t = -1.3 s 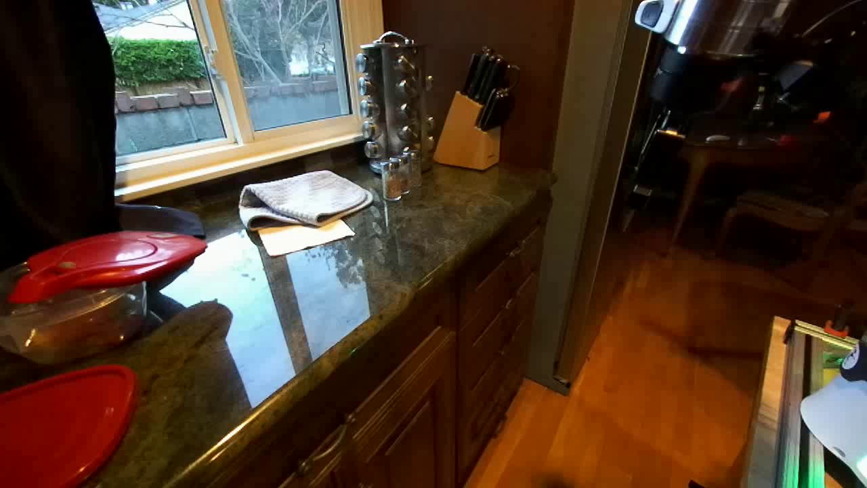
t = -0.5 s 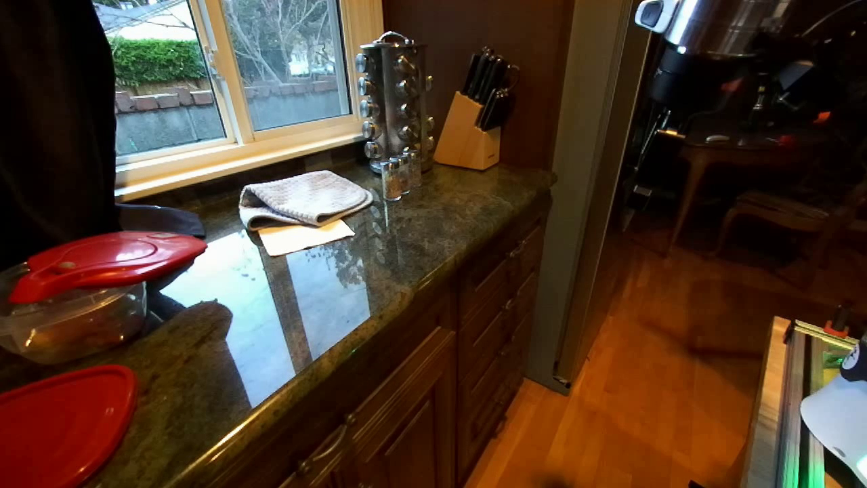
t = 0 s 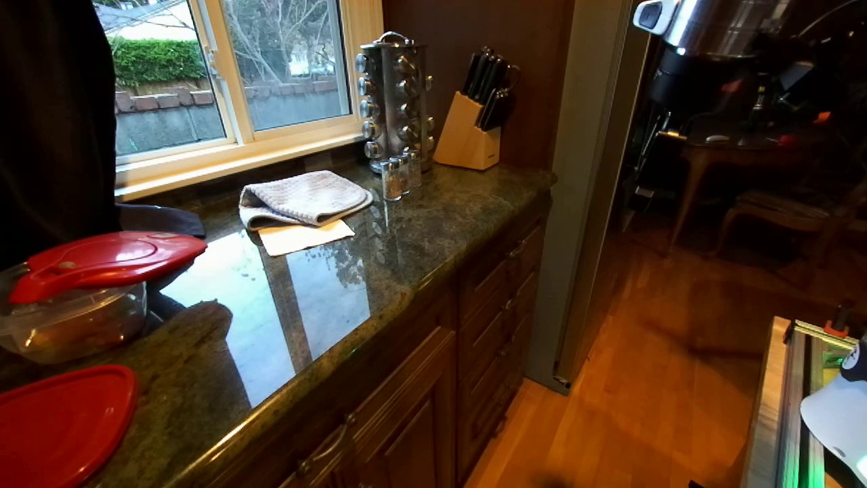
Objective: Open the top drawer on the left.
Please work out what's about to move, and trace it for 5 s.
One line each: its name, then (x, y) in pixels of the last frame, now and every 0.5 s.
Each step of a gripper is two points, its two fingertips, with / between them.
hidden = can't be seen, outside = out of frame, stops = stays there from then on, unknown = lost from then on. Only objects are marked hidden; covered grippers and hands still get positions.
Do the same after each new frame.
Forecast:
gripper: (644, 177)/(634, 209) (630, 236)/(644, 277) (601, 298)/(640, 348) (554, 315)/(601, 364) (535, 324)/(584, 373) (473, 369)/(528, 417) (407, 379)/(460, 427) (383, 399)/(434, 447) (380, 397)/(431, 445) (361, 402)/(408, 449) (341, 434)/(390, 481)

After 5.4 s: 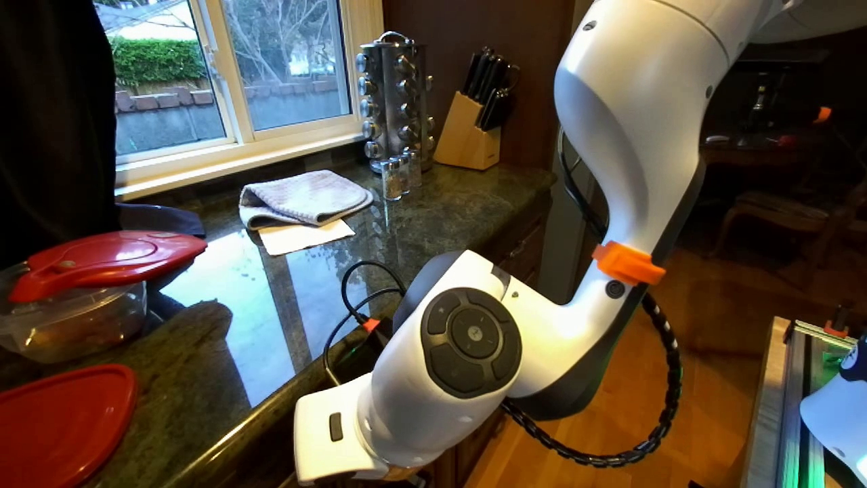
wooden utensil drawer: (329, 423) (329, 423) (329, 423) (329, 423) (332, 424) (342, 424) (366, 424) (390, 424) (403, 424) (413, 424) (420, 425)
gripper: (324, 448)/outside (321, 443)/(375, 481) (327, 446)/(378, 487) (328, 449)/outside (334, 454)/outside (344, 464)/outside outside outside outside outside outside

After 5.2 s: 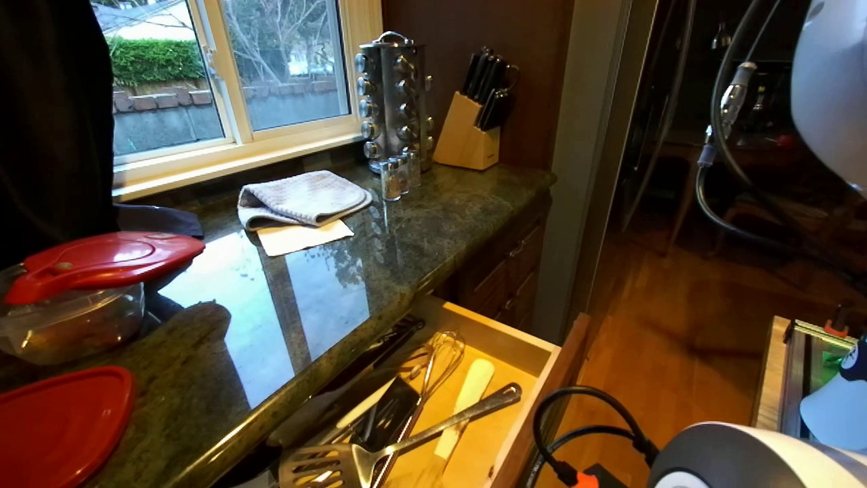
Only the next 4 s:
gripper: outside outside outside outside outside outside outside outside (779, 381)/outside

